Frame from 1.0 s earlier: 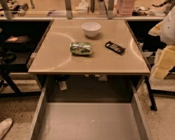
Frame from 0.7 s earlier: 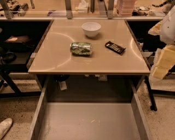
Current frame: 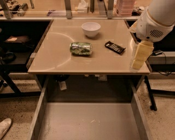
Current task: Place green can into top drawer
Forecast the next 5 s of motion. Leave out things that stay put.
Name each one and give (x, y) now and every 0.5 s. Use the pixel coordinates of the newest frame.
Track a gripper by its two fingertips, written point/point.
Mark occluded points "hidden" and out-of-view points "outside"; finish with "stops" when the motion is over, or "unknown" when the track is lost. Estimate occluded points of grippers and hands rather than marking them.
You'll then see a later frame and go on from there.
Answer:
robot gripper with yellow fingers: (134, 70)/(129, 30) (121, 67)/(120, 28) (109, 61)/(109, 23) (101, 60)/(102, 26) (95, 59)/(96, 32) (92, 58)/(94, 31) (89, 57)/(92, 29) (88, 58)/(91, 30) (87, 58)/(90, 32) (85, 59)/(88, 35) (83, 58)/(87, 38)

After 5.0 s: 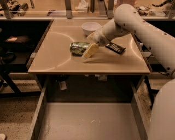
green can: (81, 49) (81, 48) (81, 49) (81, 53) (81, 63) (84, 76) (93, 94) (96, 109) (96, 117) (93, 117) (91, 117)
robot gripper with yellow fingers: (83, 58)/(87, 38) (83, 55)/(86, 40) (83, 54)/(85, 42) (83, 58)/(85, 45) (84, 69)/(85, 53) (88, 83)/(88, 65) (95, 103)/(96, 84) (98, 119)/(100, 101) (97, 125)/(101, 108) (94, 126)/(99, 109) (92, 126)/(96, 109)

